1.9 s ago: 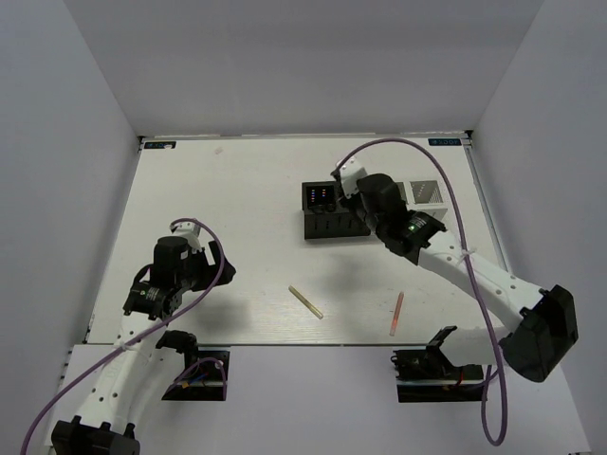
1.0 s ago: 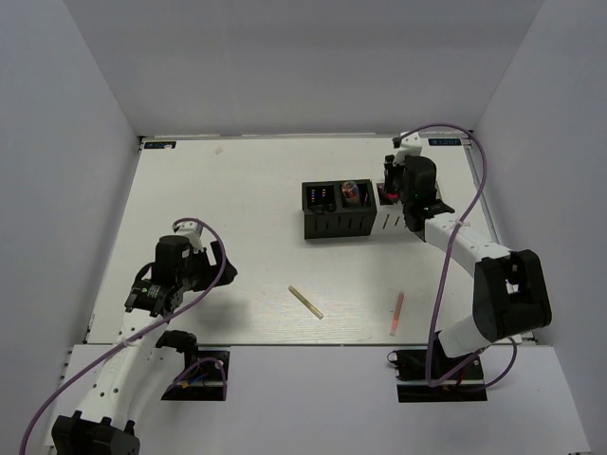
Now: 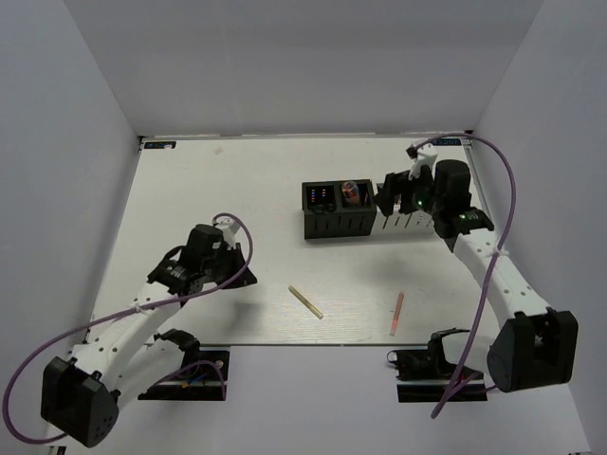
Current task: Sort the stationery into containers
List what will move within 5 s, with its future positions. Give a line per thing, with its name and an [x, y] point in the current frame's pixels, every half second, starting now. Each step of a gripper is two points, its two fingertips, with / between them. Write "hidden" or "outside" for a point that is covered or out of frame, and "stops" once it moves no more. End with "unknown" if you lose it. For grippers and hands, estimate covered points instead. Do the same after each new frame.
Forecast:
yellow pen: [305, 302] [305, 302] [305, 302] [305, 302] [306, 303] [314, 295] [372, 213] [413, 179] [417, 172] [412, 179] [418, 195]
robot's left gripper: [256, 280]/[256, 280] [270, 293]/[286, 286] [289, 291]/[301, 282] [293, 297]/[301, 291] [295, 296]/[298, 295] [307, 287]/[309, 286] [371, 196]/[373, 196] [415, 173]/[417, 173] [420, 148]/[422, 148] [411, 165]/[412, 165] [405, 167]/[424, 166]
robot's right gripper: [374, 198]/[398, 190] [386, 251]/[387, 250] [393, 259]/[395, 259] [395, 261]/[397, 261] [398, 259]/[399, 259] [408, 255]/[410, 255] [438, 245]/[446, 245] [461, 241]/[469, 242] stops

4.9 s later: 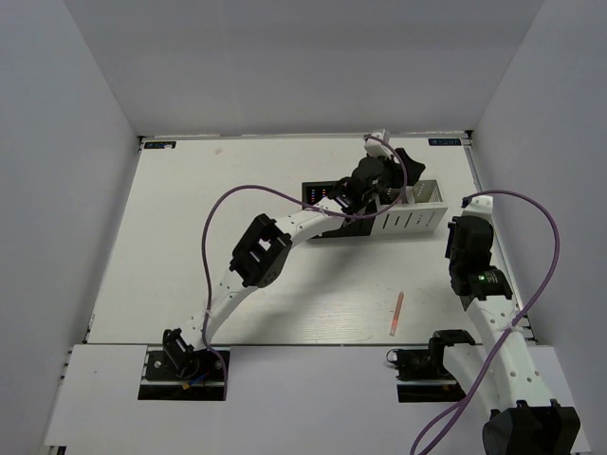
orange pen: [396, 314] [396, 314] [396, 314] [396, 314] [396, 314] [401, 314] [404, 307] [408, 282] [418, 229] [429, 182] hidden
robot's left gripper: [405, 167]/[424, 166] [388, 167]/[405, 171] [282, 183]/[311, 195] [210, 249]/[241, 254] [212, 253]/[243, 258] [212, 255]/[242, 259] [211, 255]/[242, 259] [211, 256]/[242, 261] stops
robot's right gripper: [460, 240]/[469, 242] [425, 249]/[433, 249] [396, 275]/[402, 275] [390, 293]/[400, 294] [395, 298]/[405, 299] [400, 298]/[401, 298] [402, 293]/[403, 293] [406, 271]/[407, 271] [420, 205]/[421, 205] [431, 153]/[432, 153] [423, 158]/[432, 157]

